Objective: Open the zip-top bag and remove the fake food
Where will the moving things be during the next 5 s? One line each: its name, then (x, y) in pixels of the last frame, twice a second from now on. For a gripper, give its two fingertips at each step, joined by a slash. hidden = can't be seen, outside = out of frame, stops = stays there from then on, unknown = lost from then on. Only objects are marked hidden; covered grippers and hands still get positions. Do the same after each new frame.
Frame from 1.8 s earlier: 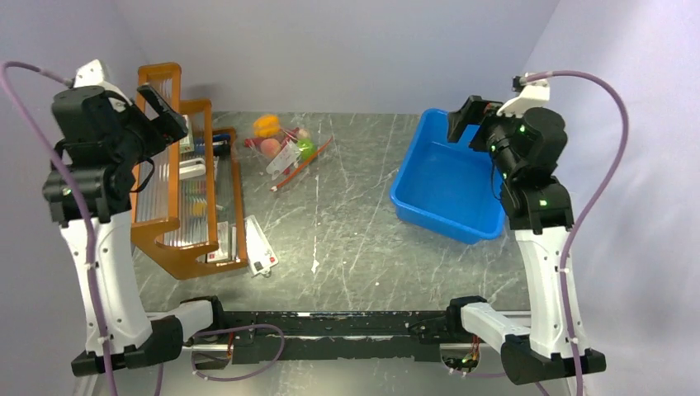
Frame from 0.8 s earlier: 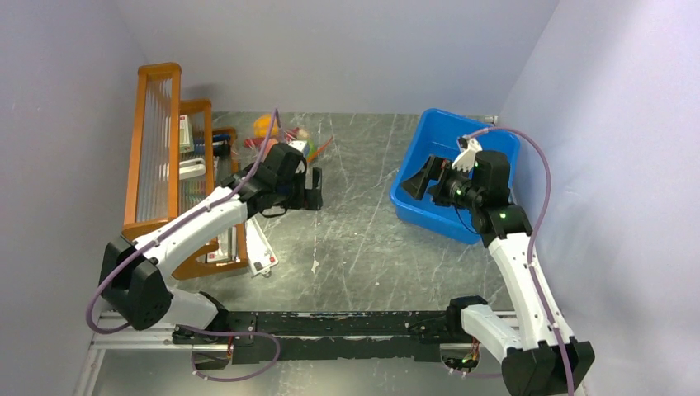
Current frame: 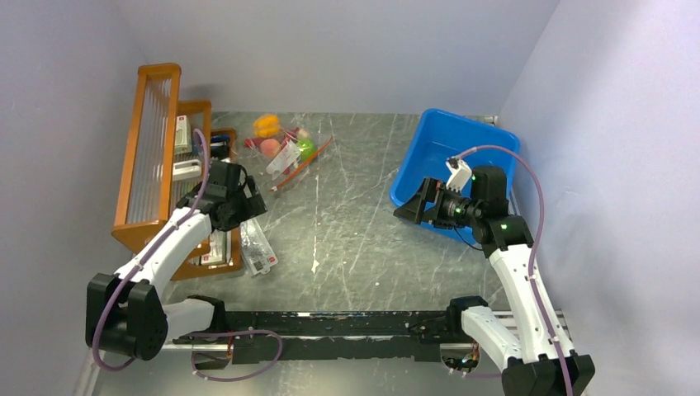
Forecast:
orange wooden rack: (176, 176) (154, 177) stops
blue plastic bin: (455, 176) (455, 176) (455, 176) (455, 176) (455, 176) (455, 176) (455, 176) (455, 176) (438, 175) (431, 172) (432, 170)
white stapler: (183, 170) (164, 173) stops
robot's left gripper: (235, 222)/(262, 210) (216, 218)/(242, 204) (243, 202)/(267, 191) (221, 178)/(246, 166) (216, 183)/(242, 172) (272, 229)/(295, 223) (265, 254)/(287, 242) (256, 257)/(278, 244) (263, 235)/(285, 224) (261, 241)/(284, 230) (250, 227)/(275, 216)
robot's right gripper: (395, 212)/(418, 216) (394, 216)/(417, 222) (393, 220)/(415, 226) (393, 220)/(416, 227) (392, 224)/(415, 230) (393, 220)/(417, 227) (412, 177)/(442, 185) (401, 170)/(430, 178) (375, 170)/(404, 165) (384, 197)/(410, 179) (360, 143)/(392, 137)

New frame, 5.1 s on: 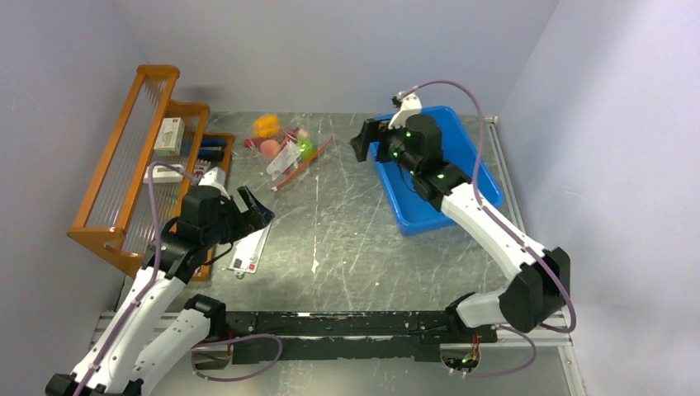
zip-top bag of fake food: (284, 151) (284, 151) (284, 151) (284, 151) (285, 152) (298, 180) (315, 207) (325, 235) stops
robot's left gripper: (247, 225)/(273, 214) (226, 218)/(252, 207) (226, 219)/(255, 213) (227, 219)/(256, 214) (230, 220)/(259, 215) (234, 221)/(262, 216) (233, 220)/(261, 215) (250, 210)/(271, 220) (279, 208)/(291, 233) (293, 210)/(301, 236) (311, 220)/(316, 233)
robot's right gripper: (350, 142)/(380, 137) (285, 181)/(312, 182) (279, 183)/(298, 189) (279, 176)/(286, 180) (284, 178)/(285, 179) (305, 200)/(306, 200) (315, 203)/(316, 203) (323, 212)/(324, 212) stops

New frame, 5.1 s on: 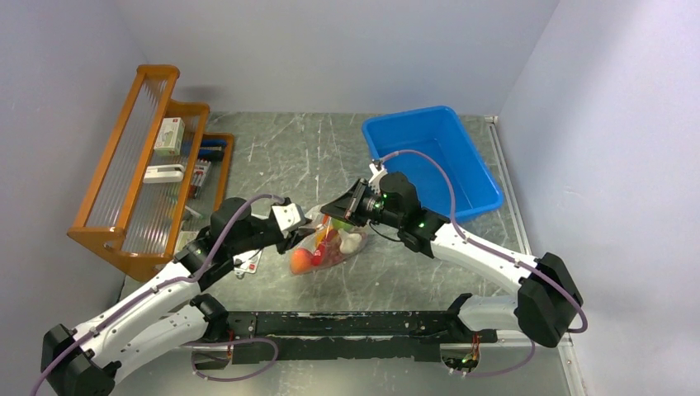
zip-top bag of fake food: (325, 237) (325, 237) (325, 236) (325, 236) (326, 238) (321, 239) (311, 246) (317, 260) (319, 265) stops
robot's left gripper: (312, 221)/(315, 229) (311, 223)/(311, 223) (310, 224)/(310, 224) (310, 225)/(310, 225) (310, 226)/(310, 226) (293, 212)/(305, 231) (279, 206)/(295, 237) (303, 226)/(314, 253) (314, 221)/(323, 249) (323, 238)/(323, 241) (318, 238)/(318, 238)
robot's right gripper: (322, 209)/(323, 210) (328, 203)/(336, 203) (347, 212)/(351, 194) (332, 211)/(330, 195) (329, 219)/(326, 208) (323, 213)/(323, 211) (315, 210)/(316, 208) (324, 239)/(324, 238) (327, 237)/(327, 235) (328, 236)/(329, 235) (325, 239)/(327, 226)

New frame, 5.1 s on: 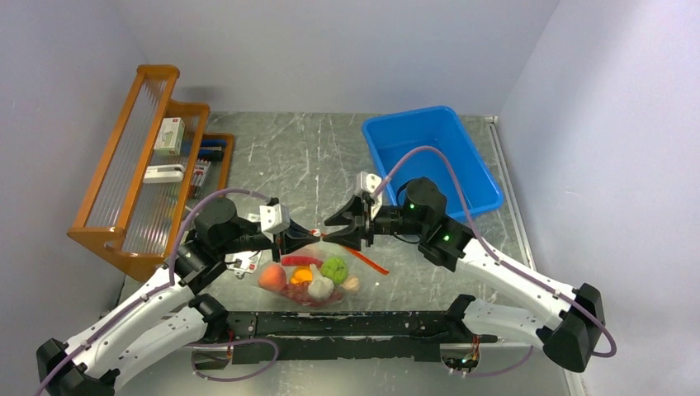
zip-top bag of fake food: (317, 269) (317, 269) (317, 269) (317, 267) (315, 264) (315, 258) (316, 254) (308, 246) (303, 247) (300, 254) (297, 261)
robot's left gripper: (319, 238)/(319, 238) (320, 238)/(320, 238) (319, 238)/(319, 238) (319, 237)/(319, 237) (312, 229)/(312, 229) (307, 226)/(307, 226) (302, 222)/(302, 222) (292, 215)/(292, 215) (277, 207)/(277, 207) (293, 224)/(293, 224) (296, 241)/(296, 241)
robot's right gripper: (323, 237)/(324, 223) (316, 236)/(316, 228) (316, 234)/(316, 231) (315, 236)/(316, 229) (320, 232)/(320, 230) (330, 236)/(330, 234) (343, 240)/(344, 237) (356, 244)/(357, 242) (367, 246)/(368, 244) (362, 247)/(366, 237) (332, 234)/(335, 228)

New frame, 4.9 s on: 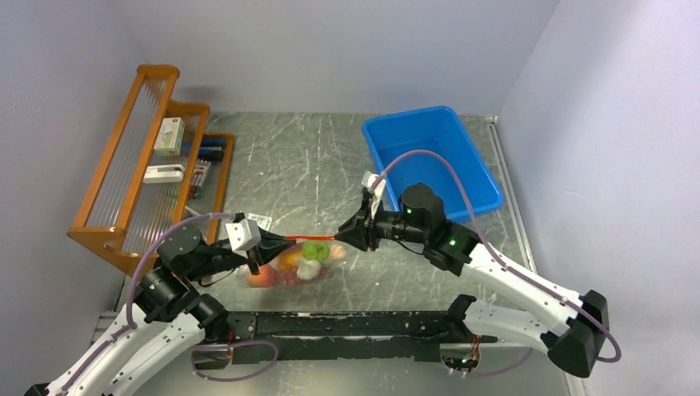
robot's left gripper: (296, 240)/(296, 240) (296, 242)/(296, 242) (295, 243)/(295, 243) (295, 245)/(295, 245) (295, 245)/(295, 245) (294, 241)/(294, 242) (293, 202)/(302, 230) (314, 209)/(317, 229) (322, 222)/(323, 239) (324, 235)/(326, 245) (321, 235)/(321, 235)
robot's right gripper: (335, 236)/(338, 229) (325, 238)/(328, 233) (331, 246)/(333, 239) (328, 247)/(331, 241) (326, 251)/(328, 245) (327, 243)/(328, 241) (325, 235)/(325, 233) stops

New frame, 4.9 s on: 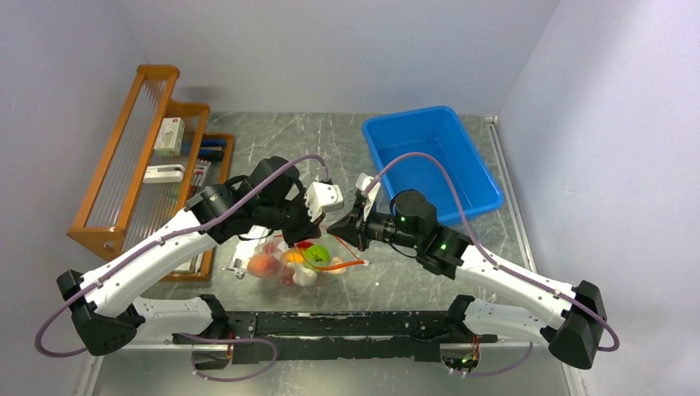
zip-top bag of fake food: (302, 257) (293, 265) (283, 273) (283, 290) (283, 303) (283, 303) (283, 303) (283, 297) (282, 289) (282, 278) (281, 266)
robot's left gripper: (322, 236)/(322, 236) (316, 227)/(316, 227) (307, 231)/(307, 231) (284, 212)/(287, 214) (275, 210)/(281, 211) (275, 210)/(281, 211) (275, 210)/(281, 211) (275, 210)/(281, 211) (270, 201)/(276, 203) (239, 187)/(253, 188) (237, 193)/(255, 195)
robot's right gripper: (327, 230)/(328, 228) (338, 228)/(345, 220) (315, 275)/(324, 256) (317, 316)/(316, 290) (299, 317)/(302, 292) (287, 336)/(285, 308) (294, 347)/(289, 323) (291, 331)/(290, 321) (292, 302)/(292, 300) (268, 231)/(268, 229) (286, 250)/(285, 246)

